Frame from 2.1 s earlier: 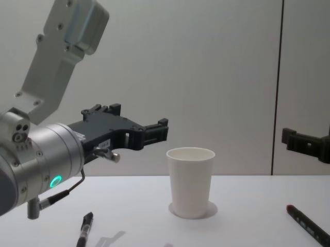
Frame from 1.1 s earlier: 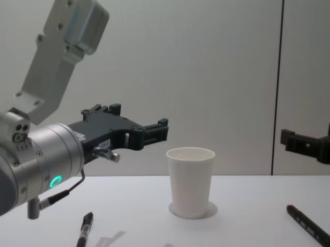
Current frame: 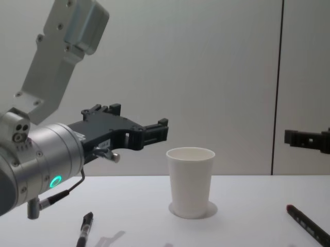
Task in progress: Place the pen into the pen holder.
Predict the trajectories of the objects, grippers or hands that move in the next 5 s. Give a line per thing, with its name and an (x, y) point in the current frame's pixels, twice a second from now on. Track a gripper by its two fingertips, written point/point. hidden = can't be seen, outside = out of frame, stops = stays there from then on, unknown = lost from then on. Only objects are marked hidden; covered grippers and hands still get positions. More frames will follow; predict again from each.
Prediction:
right gripper: (287, 136)/(329, 134) (286, 149)/(329, 146) (287, 155)/(329, 152) (285, 161)/(329, 160) (279, 178)/(322, 181) (277, 189)/(320, 193) (276, 195)/(319, 199) (273, 201)/(315, 203) (270, 207)/(311, 208) (272, 208)/(309, 208) (278, 210)/(304, 210)

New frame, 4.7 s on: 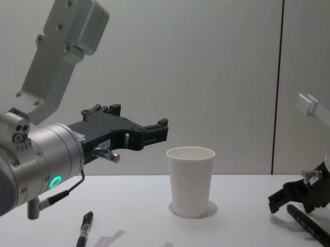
black marker with red ends: (311, 228) (311, 229) (311, 229) (311, 221) (309, 199) (306, 173) (297, 147) (276, 128) (247, 121) (224, 119) (212, 111)
right gripper: (273, 208)/(308, 208) (281, 211)/(301, 210) (287, 213)/(295, 210) (286, 203)/(294, 200) (282, 177)/(289, 173) (278, 147)/(286, 143) (272, 118)/(280, 115) (253, 96)/(263, 93) (227, 89)/(237, 85) (207, 86)/(217, 82) (197, 78)/(208, 74)

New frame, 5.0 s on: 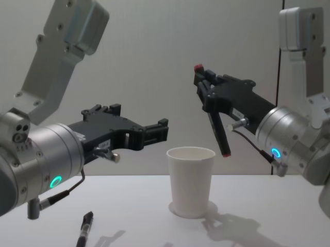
black marker with red ends: (212, 111) (209, 99) (207, 100) (204, 106) (198, 131) (192, 160) (189, 169) (187, 170) stops
right gripper: (197, 78)/(208, 74) (197, 66)/(208, 62) (199, 66)/(209, 62) (197, 73)/(208, 70) (191, 78)/(204, 75) (185, 82)/(200, 80) (178, 86)/(207, 82) (179, 89)/(216, 83) (197, 90)/(235, 86) (220, 98)/(260, 95) (247, 115)/(289, 111)

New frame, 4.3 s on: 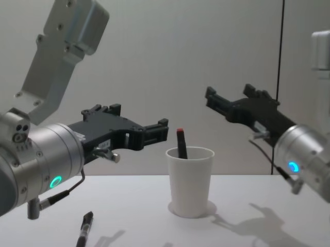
left gripper: (117, 109)/(164, 124) (117, 109)/(164, 124) (117, 109)/(164, 124) (117, 109)/(164, 124) (117, 109)/(164, 124) (116, 109)/(164, 125) (108, 115)/(155, 131) (90, 130)/(137, 146) (76, 148)/(123, 164) (66, 165)/(114, 179) (59, 178)/(108, 190)
right gripper: (209, 92)/(248, 88) (237, 108)/(277, 105) (264, 125)/(306, 121) (289, 140)/(329, 137) (306, 152)/(329, 149) (316, 156)/(329, 153) (321, 158)/(329, 155) stops

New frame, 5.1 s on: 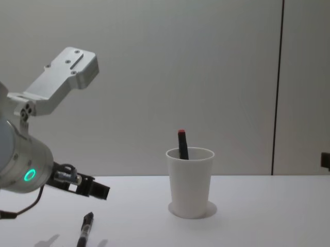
black ballpoint pen: (84, 235) (84, 235) (84, 235) (84, 235) (84, 235) (84, 235) (81, 234) (77, 234) (73, 232) (70, 225) (70, 191)
left gripper: (58, 180)/(107, 192) (60, 196)/(109, 207) (63, 212)/(112, 221) (61, 215)/(111, 224) (60, 219)/(110, 229) (60, 222)/(108, 231) (65, 225)/(100, 233) (71, 229)/(91, 234) (76, 231)/(84, 233) (74, 222)/(82, 225) (73, 188)/(81, 191)

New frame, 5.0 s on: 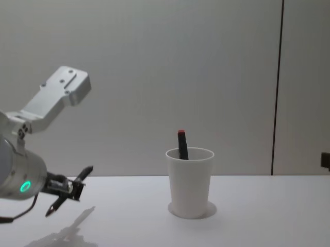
black ballpoint pen: (70, 191) (88, 163) (107, 135) (129, 112) (162, 106) (190, 106) (217, 111) (231, 112) (236, 112) stops
left gripper: (73, 188)/(81, 191) (89, 161)/(96, 164) (104, 133)/(112, 137) (122, 110)/(130, 115) (154, 106)/(161, 111) (181, 106)/(189, 112) (207, 110)/(215, 116) (222, 111)/(230, 117) (226, 111)/(235, 117) stops
right gripper: (323, 160)/(329, 156) (323, 160)/(329, 156) (323, 160)/(329, 156) (323, 160)/(329, 156) (323, 160)/(329, 156) (323, 160)/(329, 156) (323, 160)/(329, 156) (323, 160)/(329, 156) (323, 156)/(329, 153) (323, 136)/(329, 135) (320, 110)/(329, 113)

